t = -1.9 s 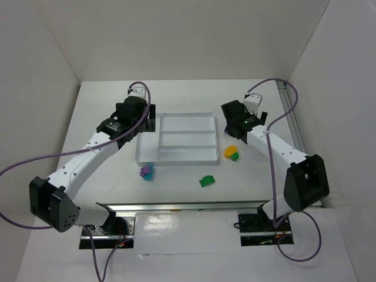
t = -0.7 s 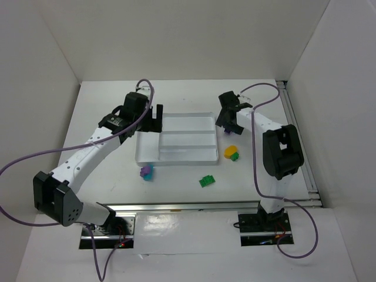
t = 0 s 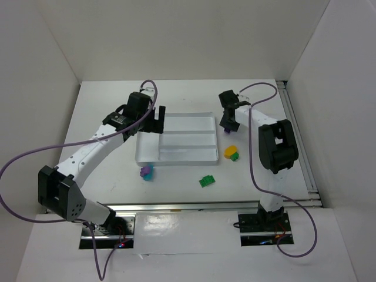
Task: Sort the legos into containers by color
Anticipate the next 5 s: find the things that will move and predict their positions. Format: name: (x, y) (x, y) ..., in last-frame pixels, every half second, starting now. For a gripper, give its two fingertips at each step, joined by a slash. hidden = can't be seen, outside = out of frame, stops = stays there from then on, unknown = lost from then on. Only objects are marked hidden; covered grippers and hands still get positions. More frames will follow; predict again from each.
purple rounded brick: (227, 130) hidden (210, 119) (206, 125) (206, 127) (206, 127) (207, 128) (209, 130) (208, 130) (207, 128) hidden
teal rounded printed brick: hidden (226, 109) (209, 111) (202, 119) (202, 120) (201, 120) (187, 110) (163, 99) (150, 122) (149, 129) (150, 134)
robot's left gripper: (143, 124)/(162, 126) (154, 106)/(169, 107) (189, 117)/(199, 115) (194, 119)/(203, 115) (198, 122)/(205, 118) (202, 121)/(206, 118) (200, 120)/(203, 117) (159, 100)/(163, 97) (145, 126)/(152, 124) (145, 130)/(152, 128) (139, 124)/(155, 120)
robot's right gripper: (227, 127)/(233, 130) (225, 118)/(232, 119) (210, 122)/(217, 120) (205, 129)/(212, 126) (205, 130)/(212, 127) (206, 131)/(212, 128) (205, 130)/(212, 127) (208, 133)/(215, 130) (208, 132)/(215, 131) (206, 129)/(213, 128) (198, 122)/(205, 122)

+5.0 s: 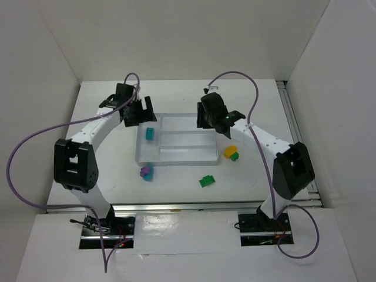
long green lego plate: (207, 182) (207, 182) (207, 182) (207, 182) (207, 182) (207, 182) (207, 182) (207, 182) (195, 148) (197, 139) (195, 139)
green square brick: (207, 179) (207, 179) (207, 179) (207, 179) (207, 179) hidden hidden hidden hidden (200, 139) (198, 139)
robot's left gripper: (139, 124)/(155, 120) (134, 122)/(152, 120) (129, 133)/(147, 131) (138, 125)/(156, 124) (141, 126)/(159, 125) (142, 126)/(159, 126) (142, 126)/(159, 126) (142, 126)/(160, 126) (159, 133)/(172, 135) (167, 130)/(177, 144) (185, 133)/(191, 153)
robot's right gripper: (198, 122)/(205, 122) (191, 121)/(198, 121) (200, 117)/(215, 118) (198, 174)/(212, 170) (201, 179)/(211, 175) (203, 179)/(209, 176) (202, 180)/(210, 177) (203, 181)/(209, 178) (194, 145)/(201, 143) (198, 136)/(203, 137) (195, 137)/(197, 138)

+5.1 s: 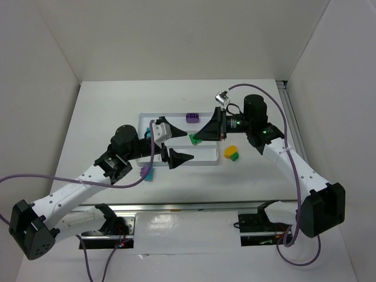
long green lego plate: (194, 139) (194, 137) (193, 137) (193, 136) (193, 135) (188, 134) (180, 115) (179, 138) stops
green square brick: (198, 139) (197, 136) (197, 136) (197, 136) (201, 134) (211, 129) (211, 126) (212, 135) (206, 135) (206, 133) (205, 137)
robot's left gripper: (187, 134)/(193, 155) (187, 125)/(196, 144) (190, 127)/(196, 143) (194, 130)/(198, 141) (195, 130)/(198, 139) (191, 131)/(194, 140) (179, 107)/(186, 108) (178, 132)/(184, 132) (176, 134)/(183, 134) (170, 131)/(186, 131) (164, 122)/(180, 122)
robot's right gripper: (195, 136)/(196, 137) (195, 134)/(196, 135) (195, 134)/(196, 135) (195, 134)/(196, 135) (196, 133)/(197, 135) (209, 126)/(210, 129) (209, 123)/(215, 125) (209, 133)/(215, 135) (197, 132)/(210, 133) (198, 129)/(207, 130) (197, 131)/(210, 132)

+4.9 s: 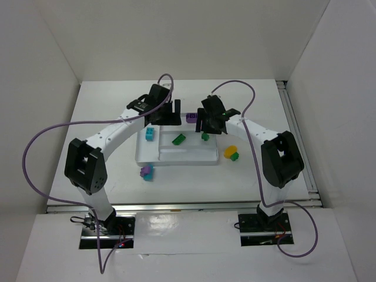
yellow rounded brick: (230, 152) (230, 152) (230, 152) (230, 152) (230, 152) (230, 152) (229, 152) (230, 153) hidden (229, 146) (225, 144)
robot's left gripper: (165, 123)/(180, 123) (162, 120)/(178, 120) (162, 119)/(178, 120) (163, 119)/(179, 119) (164, 119)/(180, 120) (166, 121)/(181, 121) (168, 122)/(183, 123) (169, 121)/(184, 122) (170, 121)/(185, 122) (184, 123)/(199, 124) (210, 138)/(221, 139)
robot's right gripper: (197, 130)/(210, 132) (215, 128)/(227, 131) (229, 150)/(242, 150) (228, 157)/(243, 156) (227, 160)/(242, 158) (224, 154)/(237, 154) (223, 157)/(240, 158) (224, 157)/(238, 159) (227, 158)/(235, 159) (229, 153)/(235, 154) (224, 151)/(230, 150)

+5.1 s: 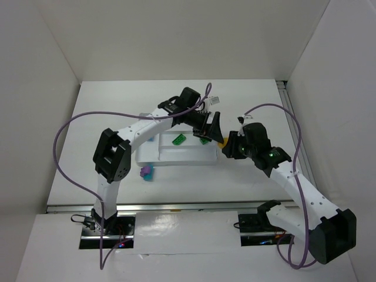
yellow rounded brick: (224, 143) (222, 144) (221, 144) (216, 141) (191, 134) (183, 148) (181, 154) stops
robot's left gripper: (212, 141)/(223, 142) (215, 142)/(226, 143) (222, 142)/(225, 142) (218, 140)/(221, 139) (186, 134)/(191, 133) (179, 149)/(184, 150) (170, 148)/(185, 150) (137, 132)/(156, 129) (130, 157)/(147, 152) (136, 171)/(154, 165) (141, 170)/(154, 167)
robot's right gripper: (223, 150)/(229, 150) (222, 151)/(228, 150) (222, 151)/(228, 150) (222, 151)/(228, 150) (222, 150)/(229, 149) (219, 146)/(226, 146) (210, 143)/(217, 143) (190, 136)/(197, 136) (184, 133)/(197, 131) (192, 131)/(206, 130) (195, 136)/(209, 135)

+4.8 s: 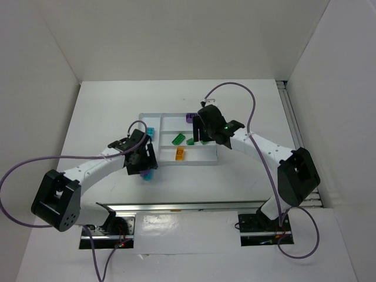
purple flower-shaped lego: (145, 171) (145, 172) (145, 172) (146, 172) (158, 164) (171, 153) (174, 149) (174, 149) (174, 147) (176, 144) (182, 145)
teal rectangular brick: (149, 173) (149, 173) (149, 173) (149, 173) (163, 165) (175, 153) (179, 149) (179, 149) (179, 148) (182, 145) (188, 144)
robot's left gripper: (139, 172)/(155, 167) (142, 169)/(150, 167) (138, 171)/(154, 167) (141, 171)/(151, 169) (153, 162)/(163, 162) (170, 150)/(179, 150) (174, 148)/(181, 147) (174, 147)/(181, 147) (170, 145)/(183, 144) (166, 141)/(178, 140) (157, 132)/(170, 142)
robot's right gripper: (195, 136)/(208, 135) (195, 136)/(209, 135) (196, 138)/(209, 137) (196, 138)/(209, 136) (190, 150)/(202, 147) (183, 157)/(191, 153) (177, 155)/(184, 152) (176, 153)/(180, 152) (177, 153)/(181, 153) (181, 153)/(186, 152) (189, 147)/(191, 147)

